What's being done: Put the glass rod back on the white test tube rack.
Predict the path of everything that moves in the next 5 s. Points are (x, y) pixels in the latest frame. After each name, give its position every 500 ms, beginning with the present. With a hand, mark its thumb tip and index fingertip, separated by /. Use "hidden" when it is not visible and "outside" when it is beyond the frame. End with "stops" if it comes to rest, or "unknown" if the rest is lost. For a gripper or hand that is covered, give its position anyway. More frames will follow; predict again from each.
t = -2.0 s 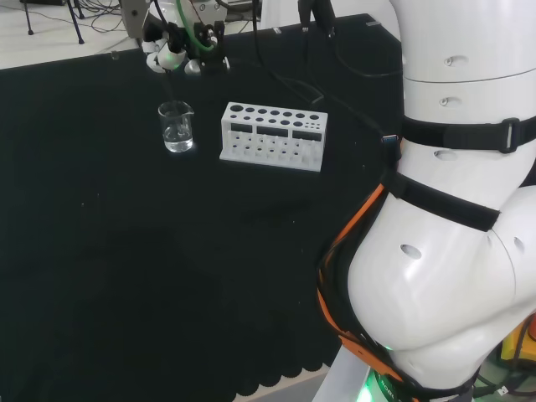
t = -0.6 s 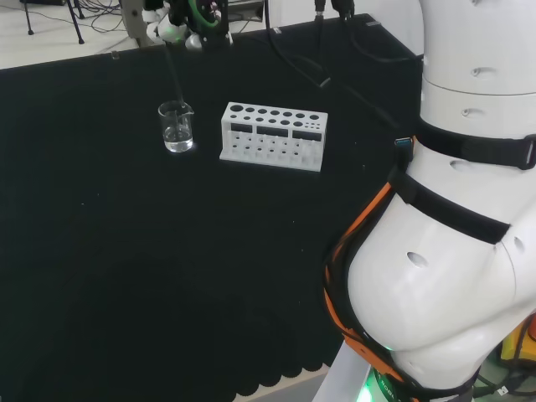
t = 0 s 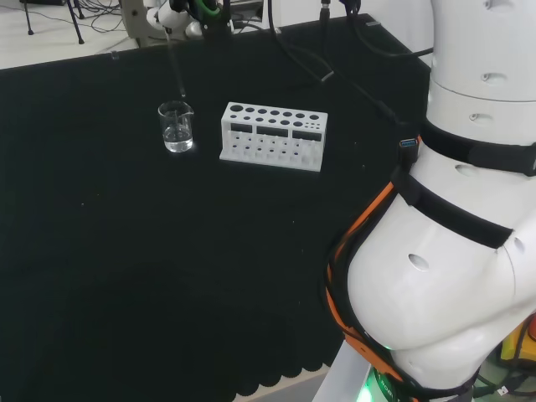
glass rod: (172, 51) (184, 48) (209, 46) (232, 44) (251, 42) (268, 41) (279, 41) (284, 38) (289, 38) (294, 38) (298, 50)
five-fingered robot hand: (166, 20)/(157, 23) (178, 16)/(169, 18) (203, 14)/(195, 16) (226, 11)/(217, 14) (246, 9)/(237, 12) (262, 8)/(254, 11) (274, 7)/(266, 10) (279, 5)/(271, 7) (285, 4)/(277, 7) (290, 4)/(282, 7) (295, 16)/(287, 19)

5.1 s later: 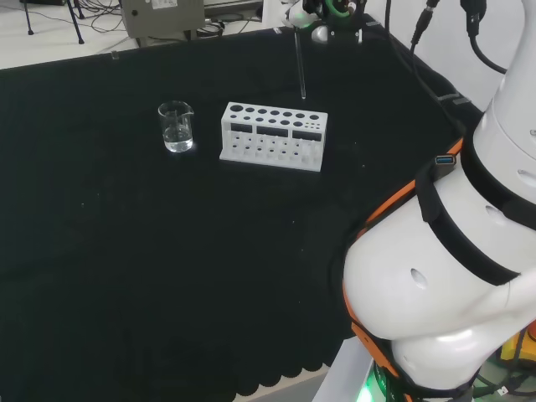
glass rod: (299, 54) (298, 59) (293, 62) (291, 64) (293, 67) (295, 72) (293, 78) (295, 90) (298, 95) (301, 97) (301, 99)
five-fingered robot hand: (296, 19)/(288, 22) (296, 26)/(288, 28) (292, 30)/(283, 32) (289, 32)/(280, 34) (292, 35)/(282, 38) (294, 40)/(284, 43) (291, 46)/(281, 49) (293, 61)/(284, 64) (299, 66)/(290, 68) (303, 69)/(294, 72) (306, 72)/(297, 75)

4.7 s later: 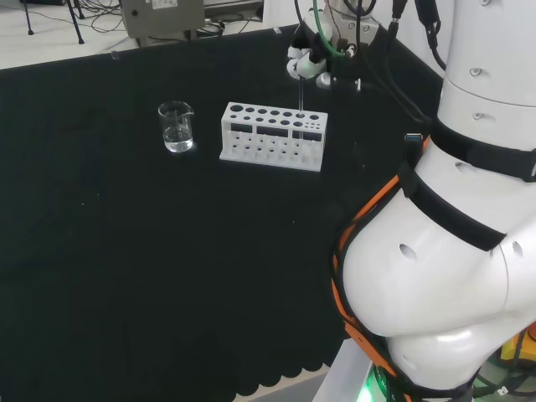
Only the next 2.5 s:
five-fingered robot hand: (304, 70)/(295, 73) (307, 73)/(298, 76) (309, 74)/(300, 77) (310, 72)/(301, 76) (310, 64)/(301, 69) (310, 59)/(300, 64)

